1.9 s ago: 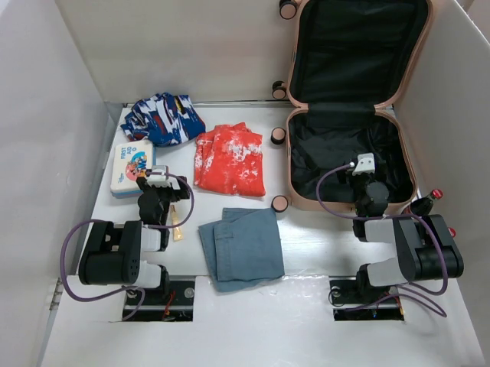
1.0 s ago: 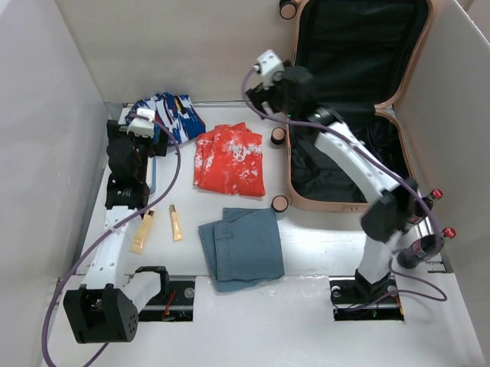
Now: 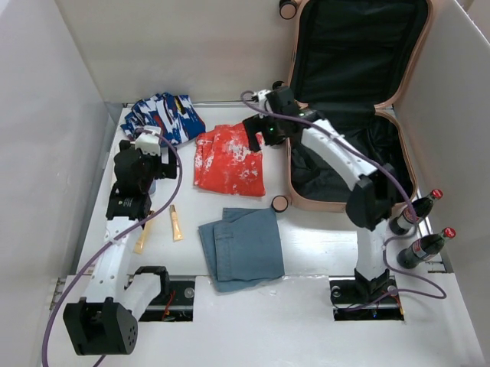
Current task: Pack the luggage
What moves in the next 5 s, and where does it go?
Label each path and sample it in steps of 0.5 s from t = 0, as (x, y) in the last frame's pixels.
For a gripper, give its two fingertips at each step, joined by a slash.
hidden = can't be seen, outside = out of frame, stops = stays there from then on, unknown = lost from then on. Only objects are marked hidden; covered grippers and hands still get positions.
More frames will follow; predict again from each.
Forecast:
cola bottle with red cap: (414, 213) (414, 213) (414, 213) (414, 213) (414, 213) (414, 213) (415, 213) (411, 214) (401, 198) (342, 152) (321, 122)
robot's left gripper: (141, 152)/(173, 157) (160, 144)/(189, 153) (166, 147)/(193, 156) (169, 149)/(197, 160) (174, 150)/(201, 162) (175, 152)/(201, 164) (175, 152)/(201, 164) (175, 153)/(201, 165) (174, 153)/(201, 164) (173, 154)/(200, 165) (168, 162)/(194, 169)
robot's right gripper: (251, 148)/(272, 138) (405, 152)/(442, 159) (417, 185)/(453, 198) (416, 196)/(448, 214) (420, 192)/(447, 209) (420, 197)/(440, 209) (425, 193)/(439, 202) (423, 195)/(433, 200) (417, 170)/(428, 173) (352, 125)/(362, 124) (327, 99)/(335, 100)

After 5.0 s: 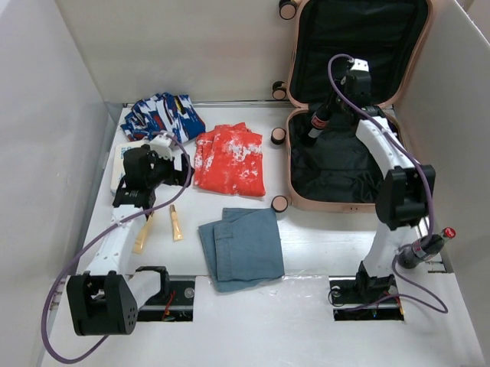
cola bottle with red cap: (320, 121) (322, 120) (331, 135) stops
cola bottle with red cap: (424, 248) (424, 248) (424, 248) (424, 248) hidden (424, 248) (424, 248) (424, 248) (424, 248) (424, 247) (432, 234)
robot's left gripper: (167, 162)/(193, 169) (161, 161)/(188, 167) (160, 163)/(187, 168) (160, 162)/(187, 168) (163, 156)/(189, 162) (166, 147)/(192, 157) (167, 149)/(194, 159) (168, 151)/(195, 162) (166, 154)/(193, 164) stops
robot's right gripper: (326, 98)/(334, 100) (337, 100)/(343, 104) (346, 125)/(354, 136) (340, 111)/(353, 124) (389, 123)/(421, 133) (447, 195)/(477, 223) (449, 219)/(468, 250) (438, 227)/(455, 256) (436, 222)/(452, 244) (438, 224)/(446, 233) (445, 213)/(455, 221)

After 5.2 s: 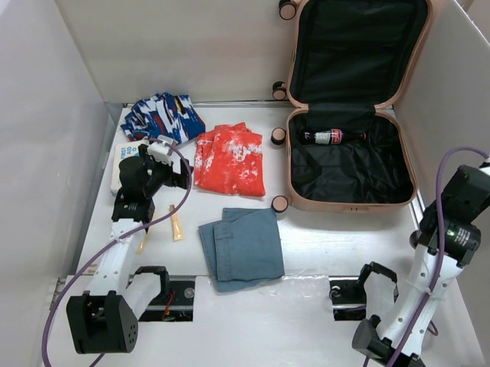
cola bottle with red cap: (436, 229) (435, 186) (357, 122) (327, 123) (330, 130) (333, 137) (335, 142) stops
robot's left gripper: (165, 156)/(192, 167) (166, 161)/(193, 170) (164, 164)/(190, 172) (153, 166)/(181, 172) (152, 168)/(179, 174) (152, 165)/(179, 171) (152, 164)/(179, 170) (152, 163)/(180, 169) (153, 162)/(180, 168) (139, 164)/(169, 164) (98, 171)/(126, 162)
robot's right gripper: (455, 202)/(466, 210) (468, 152)/(480, 159) (365, 100)/(375, 104) (333, 100)/(340, 104) (349, 115)/(353, 121) (356, 131)/(358, 141) (344, 129)/(351, 147) (336, 139)/(347, 159) (328, 141)/(342, 159) (302, 120)/(328, 117) (249, 117)/(270, 101)

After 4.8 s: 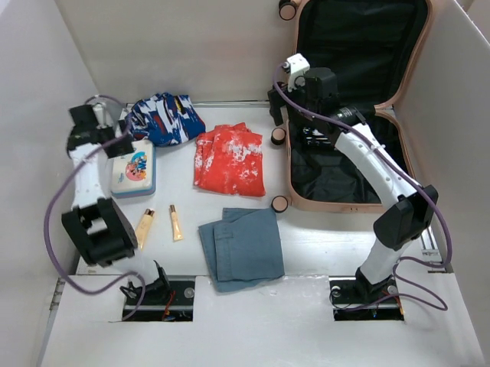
white and blue first aid tin: (133, 169) (133, 169) (136, 169) (156, 174) (161, 177) (165, 177) (166, 174) (173, 173) (180, 173) (181, 179) (180, 179)
robot's left gripper: (101, 157)/(130, 150) (106, 172)/(130, 163) (117, 167)/(138, 161) (137, 168)/(156, 173) (132, 181)/(152, 179) (147, 177)/(164, 172) (149, 170)/(158, 170) (154, 171)/(164, 174) (160, 177)/(171, 177) (145, 174)/(155, 174) (147, 177)/(157, 177)
robot's right gripper: (270, 111)/(294, 99) (226, 141)/(242, 122) (219, 150)/(234, 133) (185, 170)/(200, 161) (173, 165)/(190, 166) (170, 168)/(187, 172) (177, 163)/(183, 165) (180, 162)/(187, 161) (180, 157)/(188, 155) (164, 159)/(171, 153) (142, 188)/(142, 188)

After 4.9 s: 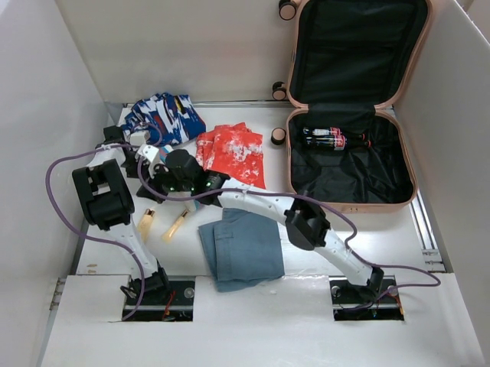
white and blue first aid tin: (180, 179) (182, 180) (183, 180) (181, 180) (181, 182) (179, 188) (190, 171) (196, 166) (281, 115) (339, 137) (339, 170)
robot's left gripper: (147, 177)/(157, 177) (144, 179)/(159, 177) (143, 181)/(159, 179) (143, 181)/(159, 179) (141, 178)/(157, 176) (120, 155)/(139, 153) (119, 153)/(139, 151) (119, 153)/(139, 151) (119, 153)/(139, 151) (121, 151)/(141, 150) (125, 150)/(145, 149)
robot's right gripper: (138, 192)/(138, 192) (151, 167)/(169, 146) (168, 174)/(185, 155) (171, 182)/(186, 162) (172, 181)/(185, 163) (170, 191)/(181, 173) (179, 166)/(192, 150) (186, 167)/(199, 151) (264, 104)/(281, 87) (339, 135)/(356, 122) (332, 168)/(339, 153)

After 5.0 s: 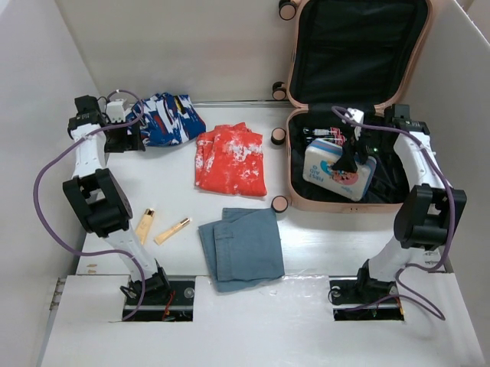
white and blue first aid tin: (339, 170) (335, 180) stops
slim beige cosmetic tube: (171, 231) (171, 231) (171, 231) (171, 231) (171, 231) (172, 229) (175, 212) (185, 177) (203, 141) (219, 110) (274, 104)
robot's left gripper: (125, 150)/(145, 149) (126, 151)/(145, 150) (125, 151)/(144, 150) (126, 155)/(147, 155) (139, 178)/(158, 187) (170, 210)/(180, 231) (175, 220)/(177, 222) (188, 135)/(190, 137) (218, 106)/(219, 107) (222, 108)/(223, 109) (197, 98)/(219, 106)
robot's right gripper: (332, 166)/(339, 151) (331, 181)/(332, 164) (328, 171)/(334, 158) (358, 134)/(383, 123) (348, 167)/(372, 166) (343, 146)/(371, 139) (349, 153)/(378, 147) (317, 122)/(342, 105) (216, 143)/(225, 119) (211, 127)/(215, 118) (239, 115)/(241, 114)

